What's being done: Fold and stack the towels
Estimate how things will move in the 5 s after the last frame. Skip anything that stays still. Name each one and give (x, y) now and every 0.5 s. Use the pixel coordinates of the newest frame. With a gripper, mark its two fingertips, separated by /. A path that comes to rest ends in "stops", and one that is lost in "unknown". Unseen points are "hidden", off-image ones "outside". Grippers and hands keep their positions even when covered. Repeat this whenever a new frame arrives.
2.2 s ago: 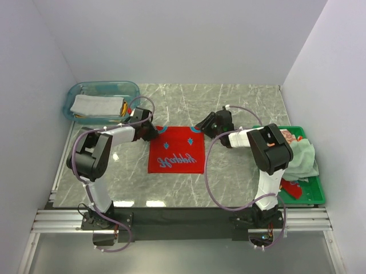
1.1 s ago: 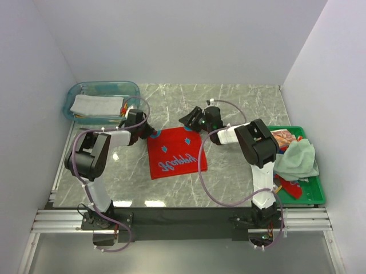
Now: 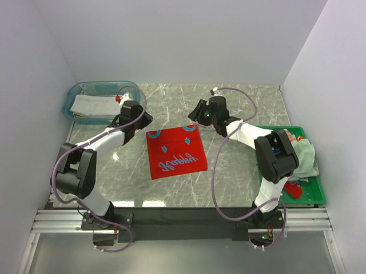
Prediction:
red and blue patterned towel: (176, 152) (176, 152) (172, 151) (176, 158) (180, 164) stops
robot's left gripper: (149, 119)/(152, 118) (148, 133)/(149, 132) (140, 136)/(154, 130) (150, 162)/(159, 159) (156, 170)/(169, 168) (139, 144)/(153, 142) (134, 137)/(153, 137) (132, 139)/(151, 140) (133, 139)/(151, 140) (143, 135)/(156, 136) (145, 140)/(155, 141)
robot's right gripper: (188, 117)/(194, 119) (189, 153)/(194, 153) (195, 157)/(200, 156) (200, 165)/(202, 164) (203, 182)/(207, 181) (201, 140)/(209, 138) (199, 134)/(205, 130) (198, 141)/(203, 136) (199, 140)/(201, 138) stops

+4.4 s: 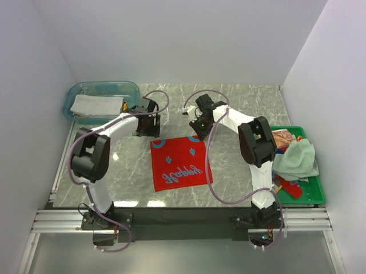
red and blue patterned towel: (181, 163) (181, 163) (181, 163) (181, 163) (181, 163) (180, 161) (178, 152) (179, 148) (180, 147) (180, 150) (181, 152)
robot's left gripper: (141, 136)/(156, 136) (144, 140)/(155, 141) (145, 137)/(156, 137) (146, 142)/(155, 143) (149, 143)/(155, 143) (154, 142)/(154, 142) (153, 127)/(153, 127) (154, 121)/(154, 121) (152, 124)/(152, 124) (152, 135)/(152, 135) (153, 143)/(153, 143)
robot's right gripper: (200, 140)/(200, 139) (200, 140)/(200, 140) (200, 140)/(200, 140) (200, 140)/(200, 139) (200, 139)/(200, 139) (200, 139)/(200, 139) (202, 131)/(202, 131) (205, 122)/(205, 122) (206, 126)/(206, 126) (206, 137)/(206, 137) (208, 140)/(208, 140)

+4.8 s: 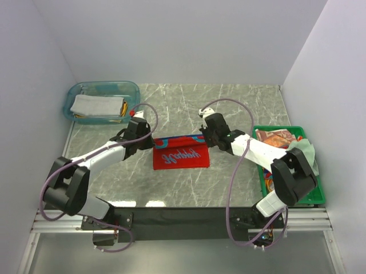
red and blue patterned towel: (181, 152) (181, 151) (180, 150) (180, 148) (181, 147) (180, 148) (180, 148) (180, 149) (177, 150) (175, 151) (173, 151)
robot's left gripper: (154, 142)/(154, 142) (153, 151)/(153, 151) (152, 160)/(152, 160) (153, 148)/(153, 148) (153, 146)/(153, 146) (155, 157)/(155, 157) (142, 160)/(157, 155) (160, 150)/(166, 147) (156, 159)/(161, 157) (152, 154)/(164, 149) (149, 153)/(157, 149)
robot's right gripper: (208, 139)/(208, 139) (207, 151)/(207, 151) (205, 161)/(205, 161) (206, 152)/(206, 152) (207, 146)/(207, 146) (208, 151)/(208, 151) (209, 150)/(217, 150) (194, 142)/(197, 143) (200, 159)/(203, 160) (191, 141)/(196, 143) (190, 157)/(194, 159)

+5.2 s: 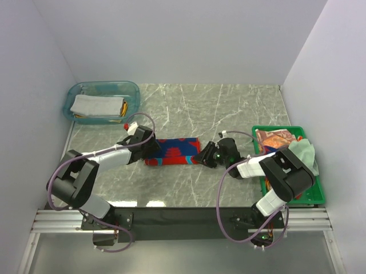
robot's left gripper: (150, 153)/(159, 147) (144, 159)/(154, 152) (147, 165)/(149, 163) (136, 167)/(149, 157) (153, 144)/(162, 136) (152, 145)/(158, 136) (146, 140)/(155, 131) (149, 161)/(152, 158) (152, 160)/(163, 151) (118, 145)/(132, 132) (104, 151)/(118, 138)
robot's right gripper: (193, 158)/(197, 160) (192, 145)/(196, 147) (188, 144)/(193, 146) (182, 136)/(187, 139) (174, 132)/(180, 135) (183, 134)/(188, 138) (185, 131)/(190, 135) (187, 153)/(191, 156) (199, 145)/(204, 148) (163, 145)/(172, 142) (138, 169)/(147, 163)

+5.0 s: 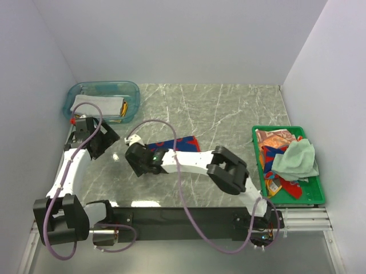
red and blue patterned towel: (172, 154) (172, 154) (172, 154) (178, 151) (180, 150) (181, 151) (180, 151) (177, 148) (165, 130) (141, 108) (125, 104)
robot's left gripper: (104, 151)/(118, 138) (104, 150)/(119, 137) (105, 150)/(119, 137) (106, 151)/(120, 138) (132, 160)/(144, 148) (152, 161)/(162, 148) (157, 159)/(161, 152) (157, 154)/(157, 154) (146, 122)/(146, 122) (119, 95)/(119, 95) (102, 100)/(102, 100)
robot's right gripper: (138, 169)/(147, 163) (142, 170)/(150, 164) (143, 169)/(150, 164) (148, 165)/(148, 165) (161, 164)/(161, 164) (158, 163)/(158, 163) (159, 159)/(159, 159) (156, 160)/(168, 157) (178, 150)/(195, 145) (180, 153)/(196, 147) (181, 153)/(196, 147)

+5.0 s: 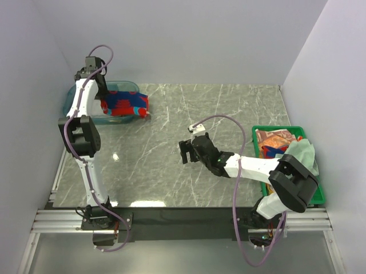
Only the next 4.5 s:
red and blue patterned towel: (124, 104) (113, 103) (112, 102) (110, 99) (106, 100) (105, 103) (102, 104) (100, 105) stops
robot's left gripper: (102, 99)/(102, 99) (93, 96)/(93, 96) (90, 93)/(90, 93) (89, 88)/(89, 88) (82, 90)/(82, 90) (81, 97)/(82, 97) (76, 98)/(77, 98) (73, 102)/(78, 102) (80, 101)/(90, 99) (107, 99)/(110, 97)

